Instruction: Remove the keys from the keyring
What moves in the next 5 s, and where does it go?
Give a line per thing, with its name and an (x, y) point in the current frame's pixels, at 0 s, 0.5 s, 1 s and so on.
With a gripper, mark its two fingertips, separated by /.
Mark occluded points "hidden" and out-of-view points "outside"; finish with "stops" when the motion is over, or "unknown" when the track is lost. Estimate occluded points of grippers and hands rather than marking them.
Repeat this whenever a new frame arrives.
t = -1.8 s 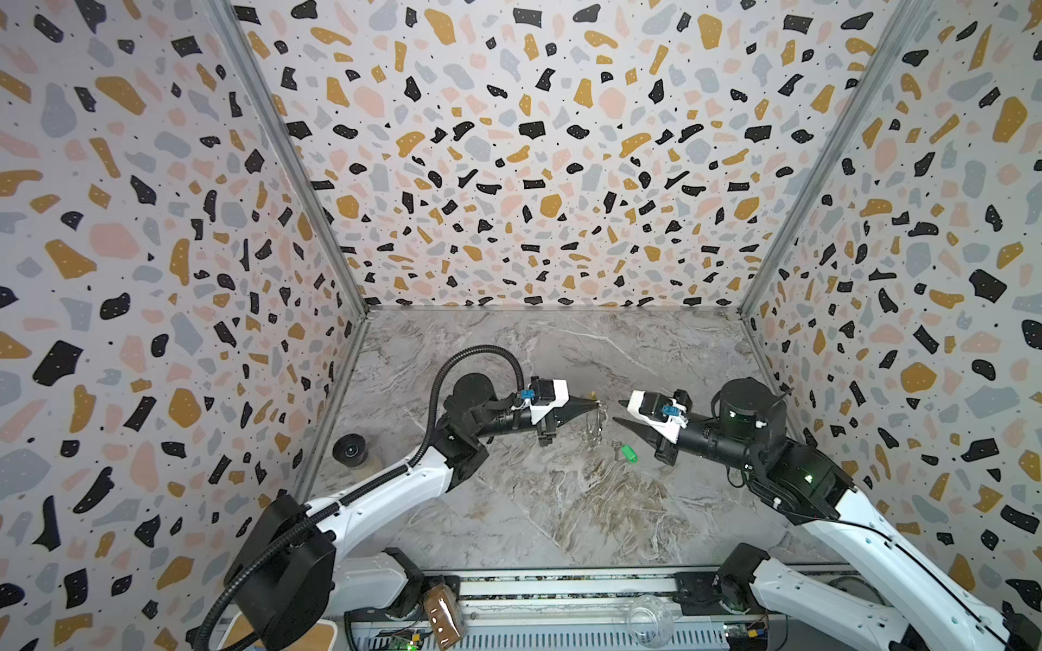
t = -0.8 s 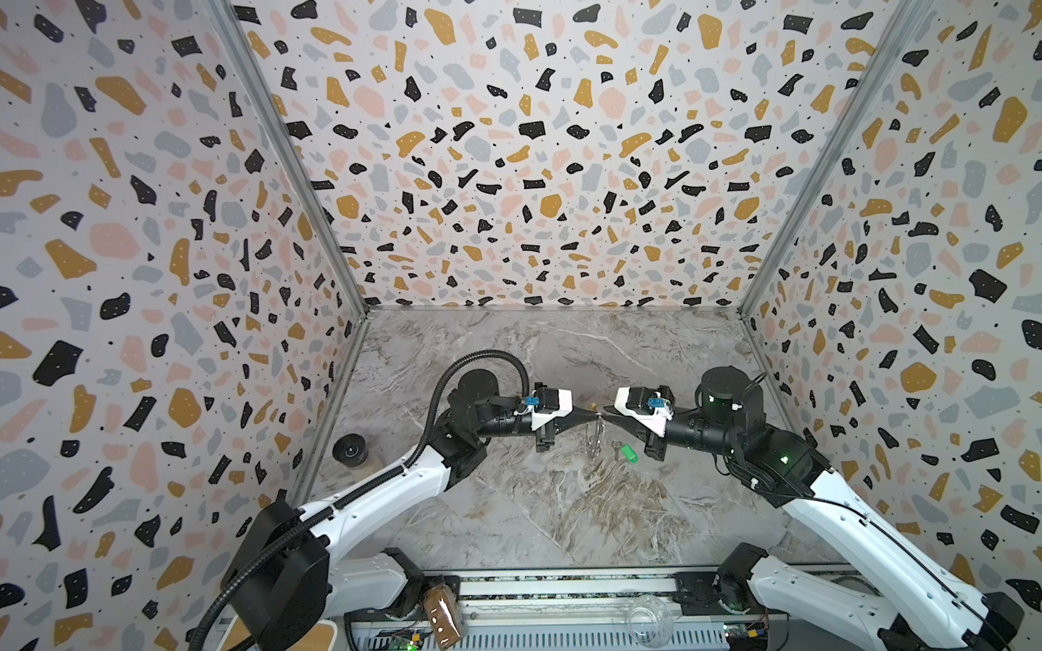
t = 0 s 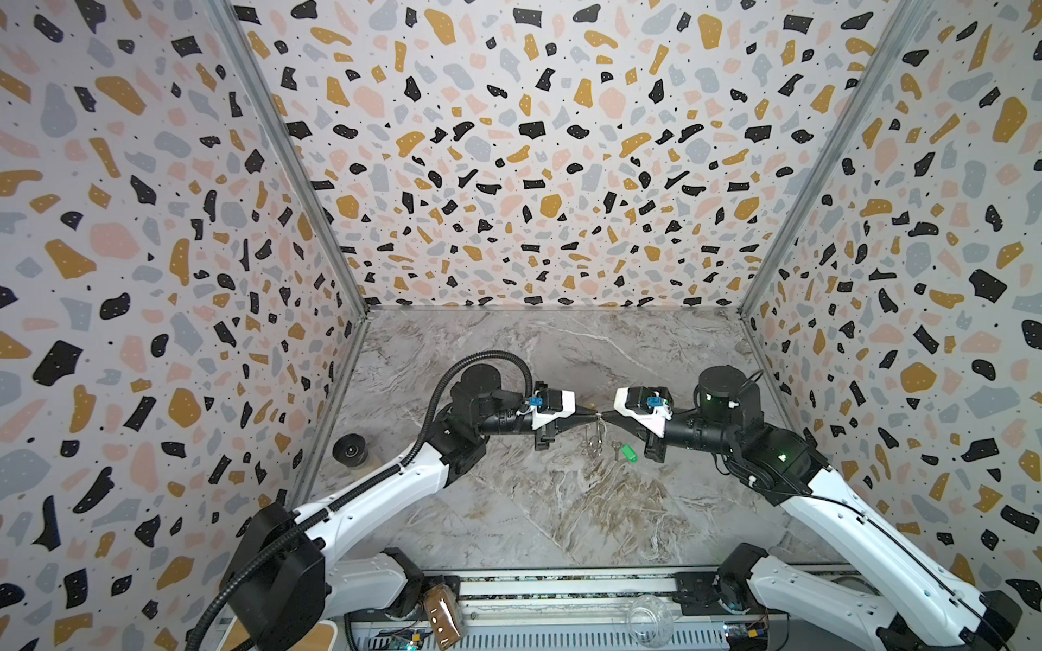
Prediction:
robot's right gripper: (602, 415)/(602, 415) (605, 415)/(605, 415) (607, 422)/(607, 422) (609, 424)/(609, 423) (611, 422)/(611, 421) (614, 417)/(614, 417) (620, 416)/(621, 413) (631, 415)/(638, 401) (624, 419)/(632, 404) stops

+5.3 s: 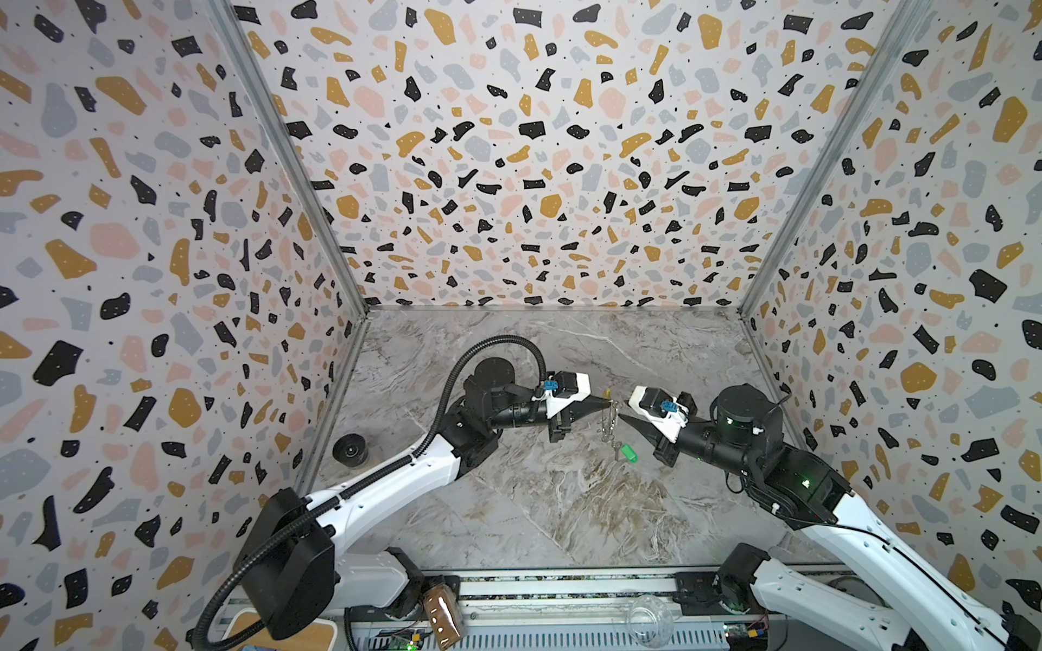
robot's right gripper: (618, 414)/(624, 403) (614, 407)/(618, 399) (612, 415)/(616, 405) (609, 418)/(611, 411) stops

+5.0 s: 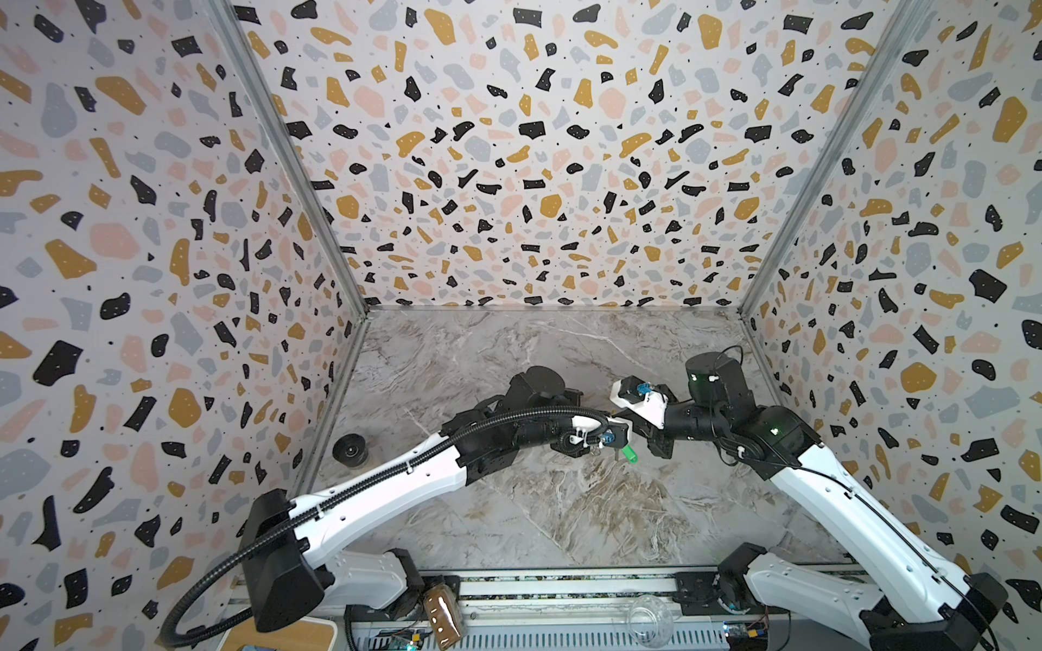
large metal keyring with yellow sleeve: hidden hidden (616, 426) (617, 422) (615, 419) (615, 414) (613, 409) (609, 405) (594, 405) (573, 405) (559, 405)
key with pale mint tag: hidden hidden (622, 429) (622, 426) (621, 421) (622, 413) (623, 405) (621, 405) hidden hidden hidden
robot's left gripper: (608, 415)/(608, 416) (612, 414)/(612, 414) (618, 403)/(618, 403) (622, 395)/(622, 395) (623, 393)/(623, 393) (624, 393)/(625, 393) (622, 382)/(622, 383) (625, 383)/(625, 383) (602, 371)/(602, 371) (570, 381)/(571, 381) (558, 391)/(558, 391)
robot's right gripper: (609, 420)/(610, 419) (641, 417)/(651, 398) (636, 432)/(648, 417) (620, 422)/(633, 406) (623, 409)/(635, 397) (621, 403)/(625, 398) (623, 398)/(624, 396) (616, 401)/(617, 399) (636, 404)/(637, 403) (650, 432)/(651, 431) (659, 447)/(660, 446)

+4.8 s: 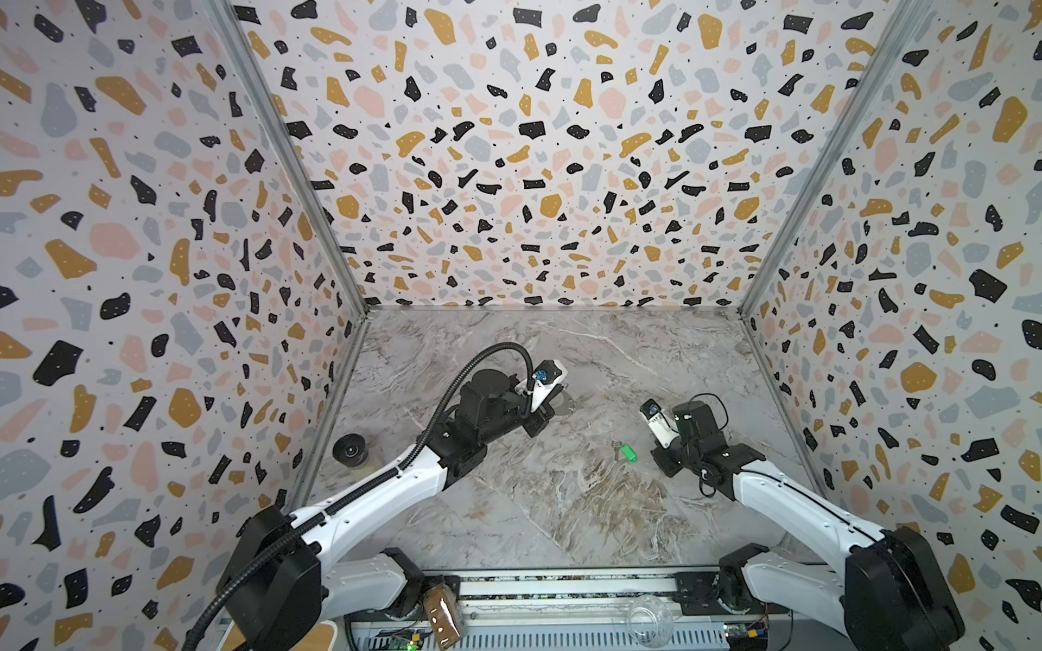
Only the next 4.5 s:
large metal keyring with yellow sleeve: (560, 402) (558, 409) (543, 411) (537, 420) (552, 428) (562, 433) stops
robot's left gripper: (560, 387)/(560, 387) (557, 391)/(558, 391) (546, 395)/(546, 396) (527, 397)/(527, 397) (557, 412)/(557, 412) (580, 425)/(588, 432) (498, 368)/(538, 383) (388, 428)/(431, 418) (391, 414)/(434, 406) (392, 413)/(435, 405)
robot's right gripper: (656, 440)/(658, 439) (658, 451)/(659, 450) (648, 446)/(665, 433) (643, 419)/(664, 405) (643, 418)/(666, 404) (649, 426)/(678, 410) (658, 401)/(697, 388) (668, 413)/(708, 407) (675, 398)/(716, 395) (675, 398)/(715, 394)

